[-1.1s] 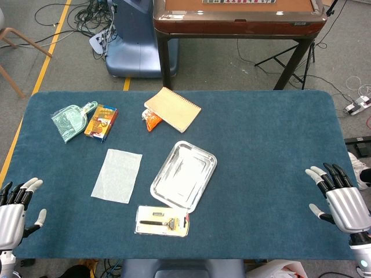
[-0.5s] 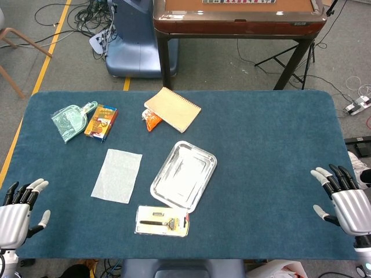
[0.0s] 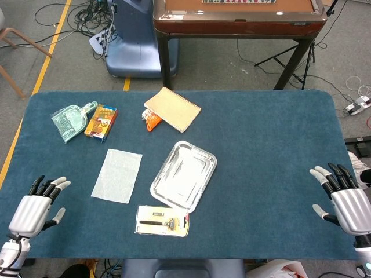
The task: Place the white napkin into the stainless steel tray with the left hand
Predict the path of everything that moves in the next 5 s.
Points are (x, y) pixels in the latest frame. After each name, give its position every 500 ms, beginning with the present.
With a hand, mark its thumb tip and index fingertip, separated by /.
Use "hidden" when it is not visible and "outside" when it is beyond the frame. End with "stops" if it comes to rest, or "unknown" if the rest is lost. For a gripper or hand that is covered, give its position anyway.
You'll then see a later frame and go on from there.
white napkin: (117, 175) (117, 175) (117, 175) (117, 175) (117, 175) (118, 175) (120, 173) (133, 167) (158, 174) (185, 190) (179, 189)
left robot hand: (63, 209)/(70, 182) (81, 203)/(91, 183) (89, 198)/(96, 183) (91, 198)/(96, 185) (95, 198)/(99, 183) (99, 195)/(102, 183) (102, 189)/(103, 183) (119, 180)/(120, 176) (146, 188)/(147, 183) (173, 206)/(174, 201) (162, 197)/(164, 192)
right robot hand: (314, 205)/(310, 170) (316, 206)/(312, 170) (317, 206)/(313, 171) (318, 206)/(315, 171) (320, 207)/(317, 171) (321, 207)/(318, 171) (321, 207)/(319, 171) stops

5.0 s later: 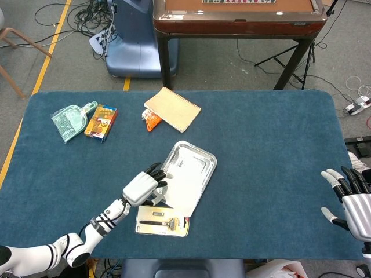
white napkin: (179, 189) (182, 185) (183, 177) (185, 170) (185, 170) (185, 174) stops
left robot hand: (162, 197)/(164, 192) (163, 192)/(165, 187) (167, 185)/(168, 179) (169, 181)/(170, 174) (166, 181)/(168, 175) (165, 189)/(167, 183) (161, 191)/(166, 179) (154, 188)/(164, 162) (139, 180)/(147, 152) (107, 176)/(109, 147) (77, 189)/(77, 159)
right robot hand: (322, 208)/(322, 173) (325, 209)/(325, 173) (324, 209)/(324, 173) (324, 209)/(323, 173) (324, 209)/(323, 173) (324, 210)/(324, 174) (323, 210)/(323, 174) (323, 210)/(323, 174) (324, 209)/(324, 173) (322, 207)/(321, 172) (316, 206)/(312, 171)

